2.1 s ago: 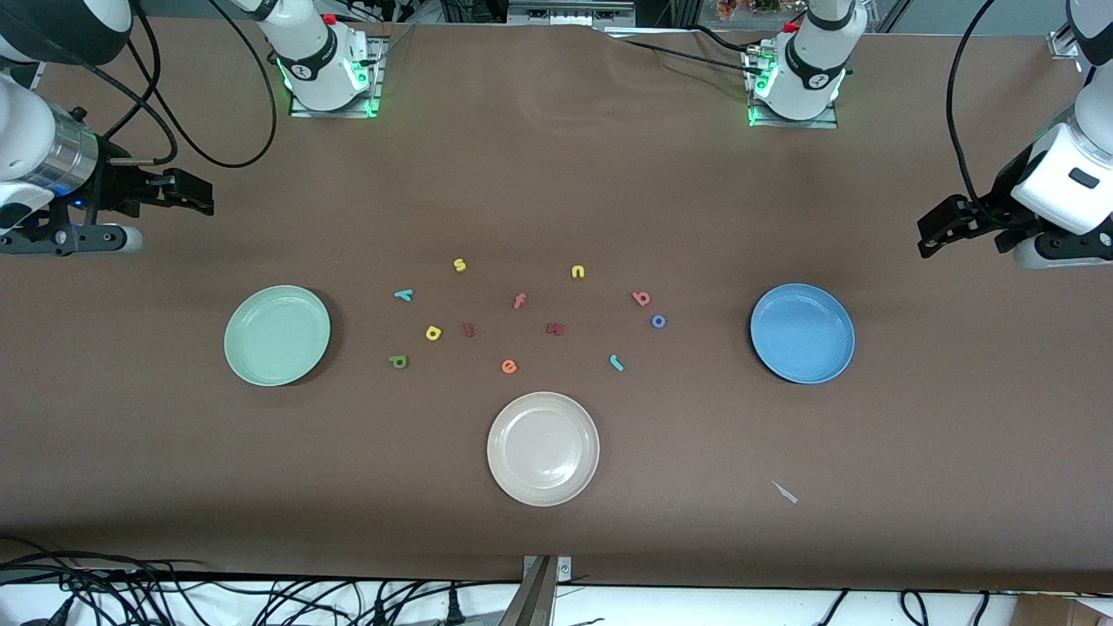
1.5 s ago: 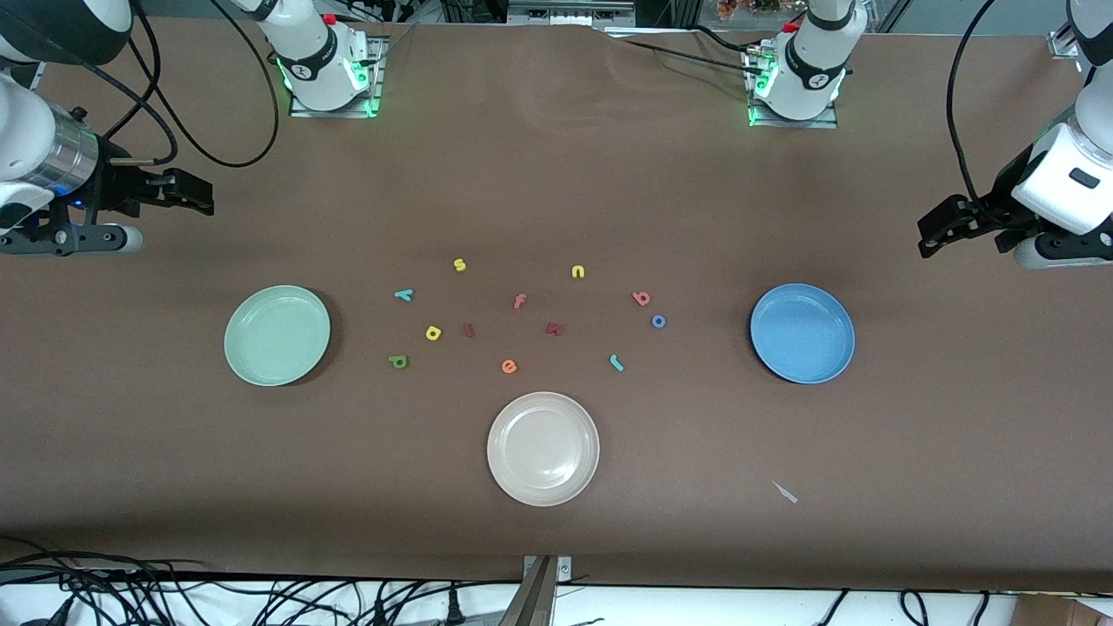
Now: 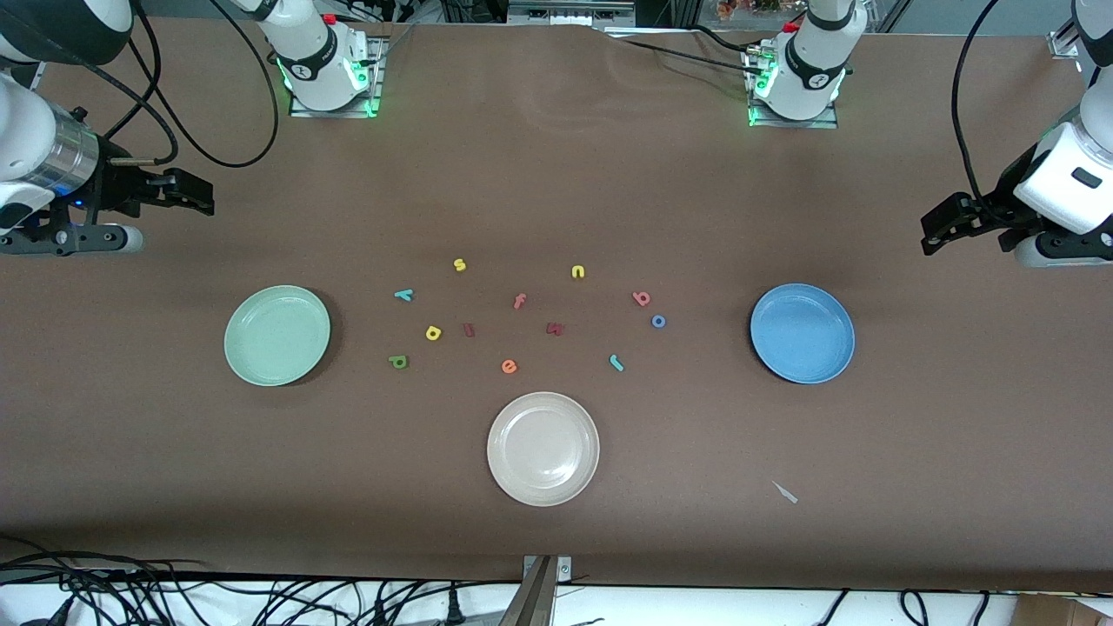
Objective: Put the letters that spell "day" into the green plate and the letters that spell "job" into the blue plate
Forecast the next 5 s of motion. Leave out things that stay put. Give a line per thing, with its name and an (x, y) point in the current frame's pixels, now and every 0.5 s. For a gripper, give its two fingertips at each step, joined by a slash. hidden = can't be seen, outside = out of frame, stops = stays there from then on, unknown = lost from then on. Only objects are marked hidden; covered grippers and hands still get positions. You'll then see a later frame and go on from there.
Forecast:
robot's left gripper: (926, 248)/(998, 244) (926, 247)/(998, 244) (927, 247)/(998, 244) (927, 247)/(998, 244) (927, 247)/(998, 244) (925, 246)/(996, 244) (920, 246)/(991, 244) (918, 246)/(989, 245) (912, 246)/(983, 245) (912, 247)/(983, 246) (898, 251)/(968, 251)

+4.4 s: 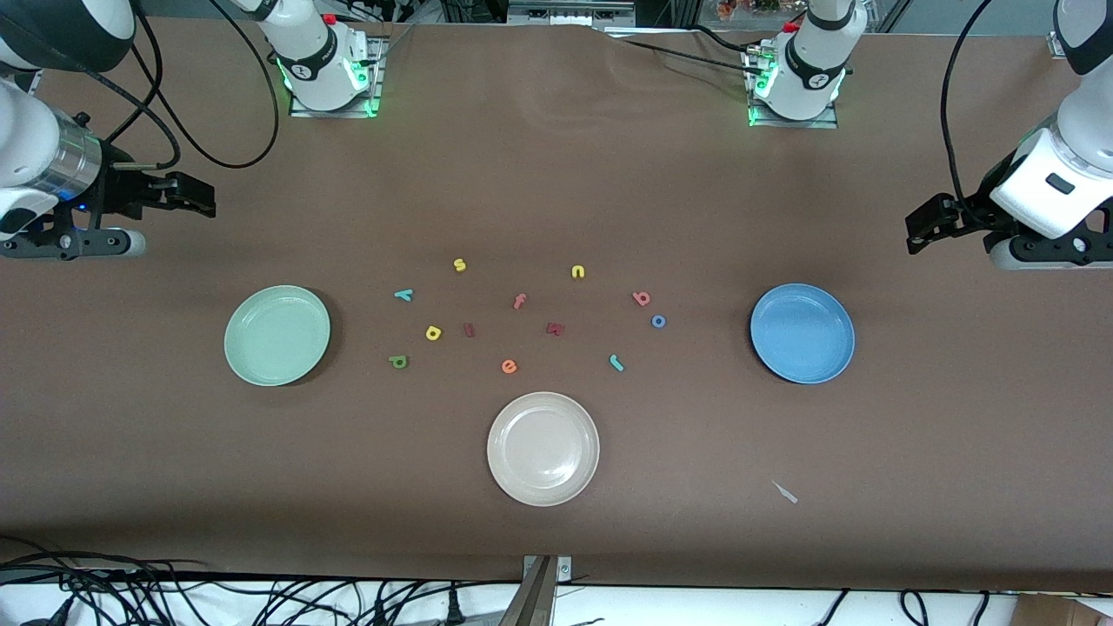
robot's left gripper: (912, 246)/(983, 245) (907, 248)/(977, 248) (823, 264)/(887, 269) (731, 294)/(788, 289) (675, 317)/(725, 306) (652, 323)/(694, 312) (639, 333)/(678, 321) (636, 334)/(675, 322) (623, 331)/(658, 321) (644, 328)/(670, 320) (648, 326)/(661, 322)
robot's right gripper: (144, 214)/(211, 212) (144, 214)/(211, 212) (149, 215)/(215, 212) (157, 222)/(222, 219) (194, 250)/(256, 244) (275, 297)/(331, 291) (332, 322)/(382, 319) (368, 342)/(413, 341) (372, 352)/(417, 351) (375, 359)/(416, 358) (381, 359)/(411, 359)

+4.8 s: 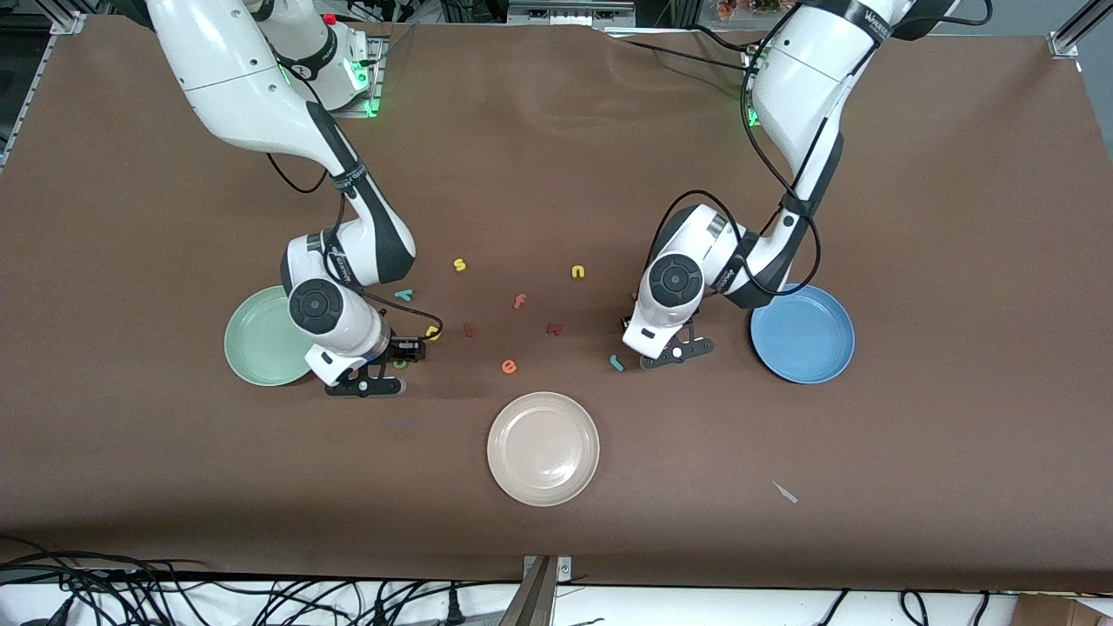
green letter a: (398, 362) (398, 362) (398, 362) (398, 362) (373, 356) (346, 349) (318, 343) (291, 330) stops
robot's left gripper: (644, 327)/(667, 321) (652, 328)/(664, 324) (674, 342)/(687, 338) (757, 353)/(771, 353) (807, 338)/(821, 339) (793, 330)/(808, 331) (784, 331)/(829, 334) (718, 317)/(767, 309) (651, 314)/(692, 296) (622, 306)/(654, 287) (631, 306)/(649, 295)
robot's right gripper: (378, 359)/(414, 358) (384, 359)/(409, 359) (388, 360)/(406, 360) (389, 363)/(406, 362) (387, 362)/(405, 361) (369, 352)/(388, 351) (306, 339)/(326, 337) (268, 327)/(287, 322) (258, 330)/(291, 321) (315, 324)/(363, 314) (364, 329)/(410, 321)

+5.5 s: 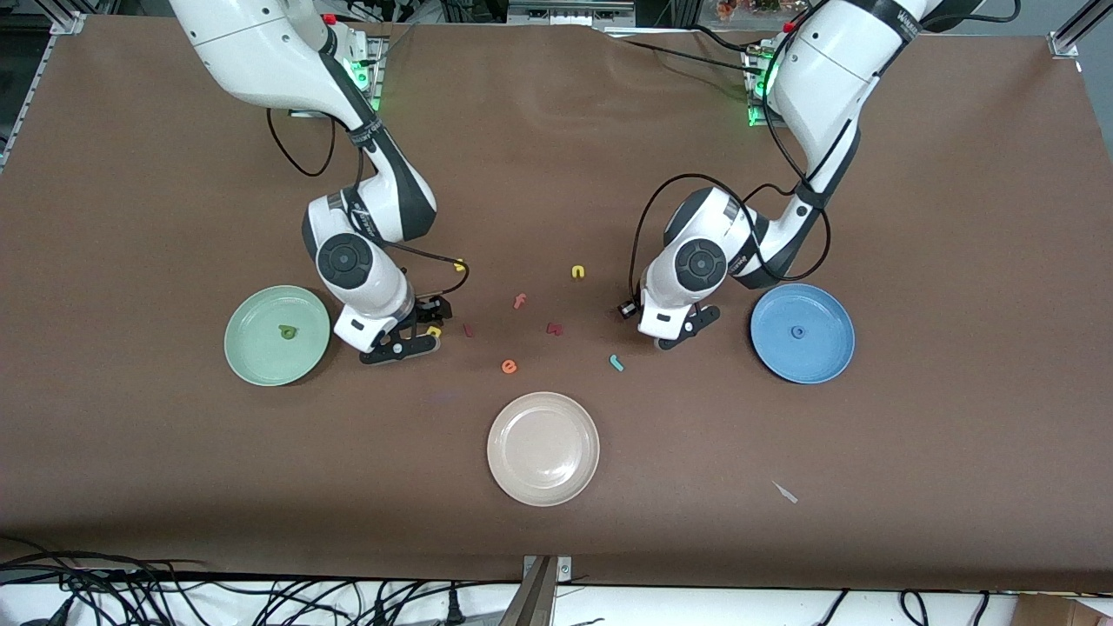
yellow letter d: (433, 332) (433, 332) (433, 332) (433, 332) (433, 332) (433, 332) hidden (320, 337) (294, 333) (281, 330) (282, 330)
robot's left gripper: (635, 305)/(645, 298) (686, 317)/(698, 312) (772, 340)/(785, 337) (779, 337)/(793, 334) (765, 339)/(802, 334) (744, 335)/(792, 333) (733, 348)/(783, 347) (683, 355)/(733, 354) (636, 369)/(681, 352) (619, 373)/(649, 352) (614, 380)/(639, 359)
robot's right gripper: (394, 332)/(439, 322) (406, 336)/(449, 325) (416, 336)/(449, 328) (422, 337)/(445, 331) (425, 337)/(440, 333) (426, 339)/(441, 335) (404, 344)/(419, 340) (325, 341)/(341, 336) (273, 334)/(290, 327) (273, 334)/(317, 320) (347, 315)/(392, 311)

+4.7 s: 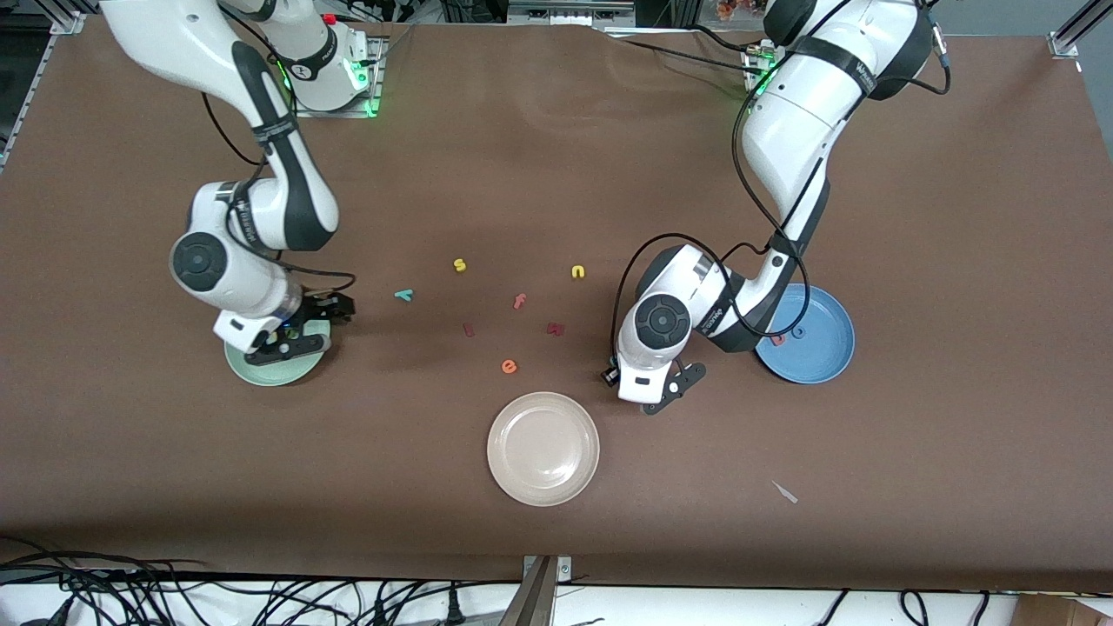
teal letter y: (403, 294) (403, 294) (403, 294) (403, 294) (403, 294) (403, 294) (357, 313) (308, 332) (299, 337) hidden (299, 337)
teal letter j: (616, 362) hidden hidden hidden hidden hidden hidden hidden hidden (807, 349) (807, 349)
robot's left gripper: (617, 375)/(644, 355) (610, 378)/(633, 358) (609, 364)/(615, 360) (613, 369)/(618, 364) (665, 377)/(672, 373) (743, 379)/(751, 377) (807, 344)/(815, 344) (807, 342)/(815, 343) (806, 355)/(844, 359) (828, 348)/(887, 356) (878, 275)/(951, 288)
robot's right gripper: (302, 327)/(348, 317) (364, 304)/(408, 302) (380, 292)/(422, 292) (386, 294)/(422, 294) (393, 296)/(414, 296) (396, 296)/(413, 296) (355, 312)/(374, 310) (279, 324)/(303, 320) (278, 323)/(327, 313) (295, 305)/(347, 291) (295, 285)/(351, 266)

